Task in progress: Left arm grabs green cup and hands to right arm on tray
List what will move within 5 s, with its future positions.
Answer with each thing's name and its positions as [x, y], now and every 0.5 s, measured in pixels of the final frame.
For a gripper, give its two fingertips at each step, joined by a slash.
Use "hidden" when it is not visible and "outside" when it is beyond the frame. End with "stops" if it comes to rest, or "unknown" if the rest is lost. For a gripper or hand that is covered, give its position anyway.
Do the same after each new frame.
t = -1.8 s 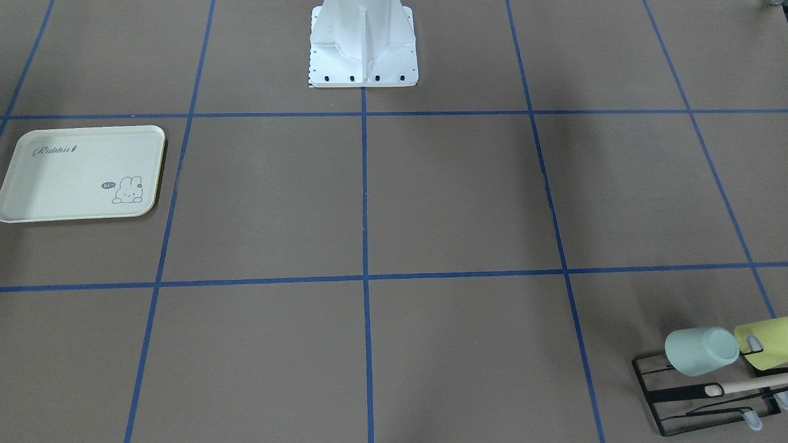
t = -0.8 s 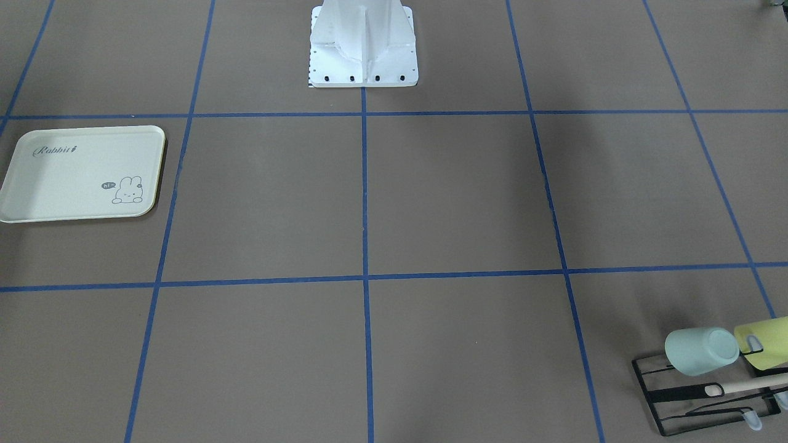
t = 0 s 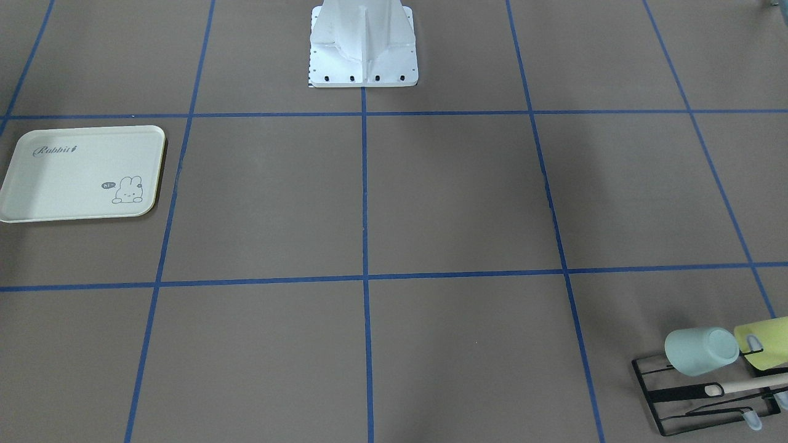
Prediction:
robot's left gripper: outside outside/[756, 181] outside/[741, 225] [784, 257]/[729, 264] [764, 299]/[710, 309] [749, 321]/[696, 331] [738, 324]/[686, 333] [733, 334]/[682, 343] [733, 336]/[682, 346] [729, 343]/[678, 353] [731, 343]/[680, 354]

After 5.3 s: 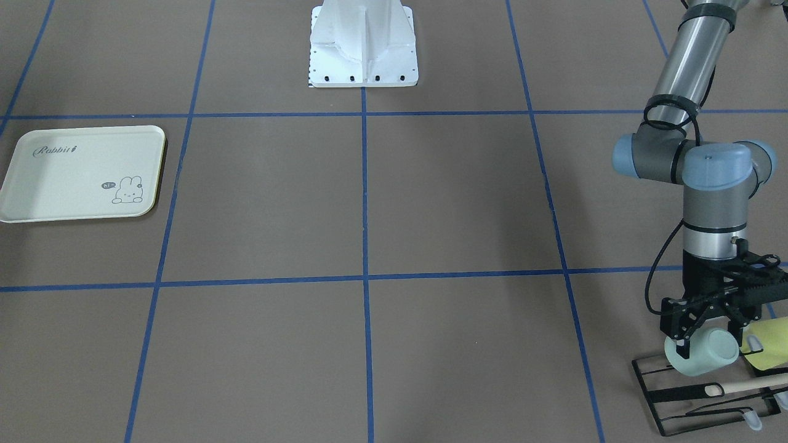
pale green cup: [701, 351] [701, 351] [721, 349] [744, 347] [757, 337] [755, 317] [754, 296] [676, 278] [603, 257] [531, 231] [472, 185]
robot's left gripper: [731, 344]/[682, 355] [731, 348]/[688, 357] [740, 353]/[703, 361] [767, 350]/[728, 358] outside/[783, 339] outside [776, 283]/[751, 292] [706, 273]/[690, 283] [621, 251]/[610, 260] [551, 228]/[544, 236] [490, 195]/[490, 203]
robot's right gripper: outside outside outside outside outside outside outside outside [34, 251]/outside [112, 221]/[80, 238] [171, 172]/[152, 200]

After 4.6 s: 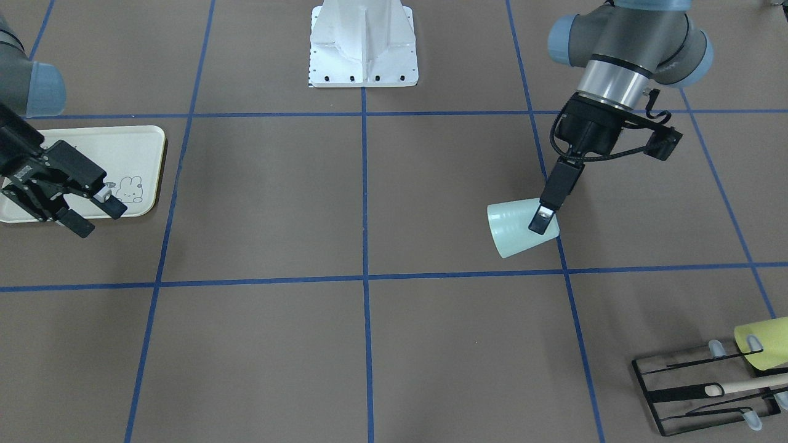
pale green cup: [522, 228] [465, 179] [407, 130] [380, 110] [361, 98] [358, 97] [352, 92] [344, 84] stops
robot's left gripper: [542, 224]/[536, 232] [483, 190]/[484, 198] [421, 134]/[423, 141] [383, 103]/[387, 116] [371, 96]/[377, 111] [371, 97]/[377, 113] [364, 91]/[370, 107] [354, 83]/[360, 100] stops
robot's right gripper: [120, 216]/[90, 233] [179, 166]/[161, 195] [243, 118]/[229, 160] [277, 93]/[264, 140] [300, 83]/[286, 132] [304, 81]/[290, 130] [305, 82]/[291, 130] [306, 83]/[292, 129] [318, 81]/[303, 127] [325, 84]/[311, 128] [328, 98]/[319, 124]

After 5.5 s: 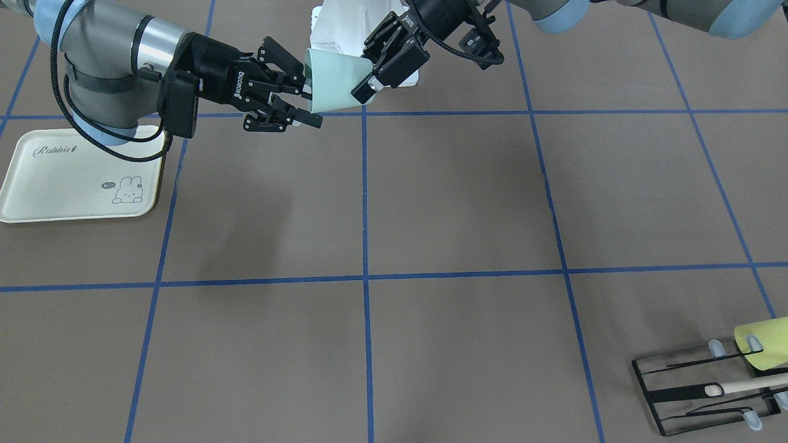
pale green cup: [341, 81] [340, 84] [339, 86] [339, 86] [351, 95] [352, 104] [345, 112] [323, 144] [261, 208] [150, 252] [74, 245]
robot's left gripper: [351, 81]/[357, 98] [351, 81]/[357, 98] [352, 81]/[357, 98] [352, 81]/[357, 98] [352, 80]/[358, 98] [356, 75]/[364, 98] [357, 76]/[365, 98] [360, 78]/[368, 100] [366, 84]/[365, 97] [393, 113]/[372, 115] [442, 132]/[407, 136]
robot's right gripper: [330, 102]/[323, 122] [334, 101]/[327, 121] [333, 108]/[329, 117] [333, 108]/[330, 117] [332, 108]/[330, 116] [330, 112]/[330, 114] [325, 118]/[324, 119] [293, 160]/[292, 162] [210, 231]/[209, 232] [89, 262]/[87, 263] [28, 244]/[27, 245]

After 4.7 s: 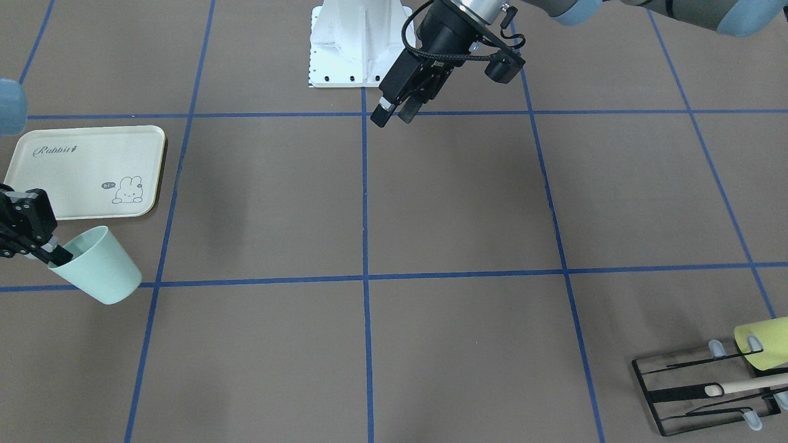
pale green cup: [97, 266] [58, 231] [31, 196] [35, 168] [57, 161] [67, 158] stops
robot's left gripper: [415, 126]/[386, 129] [451, 134]/[415, 139] [458, 138]/[422, 145] [459, 140]/[423, 147] [489, 152]/[446, 159] [526, 159]/[477, 167] [549, 163]/[500, 172] [578, 162]/[527, 170] [619, 163]/[566, 170] [705, 157]/[646, 159] outside/[732, 139]
robot's right gripper: [53, 261]/[51, 262] [22, 229]/[20, 230] outside [13, 168]/[12, 168] [41, 161]/[39, 162] [49, 163]/[47, 164] [55, 163]/[53, 164] [69, 156]/[38, 168] [46, 143]/outside [9, 149]/outside outside

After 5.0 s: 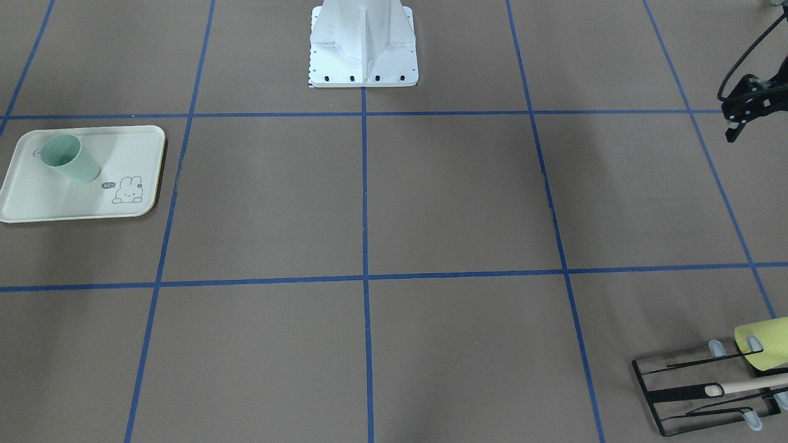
robot's left gripper: outside/[730, 139] outside/[764, 129] outside outside outside outside outside outside stops

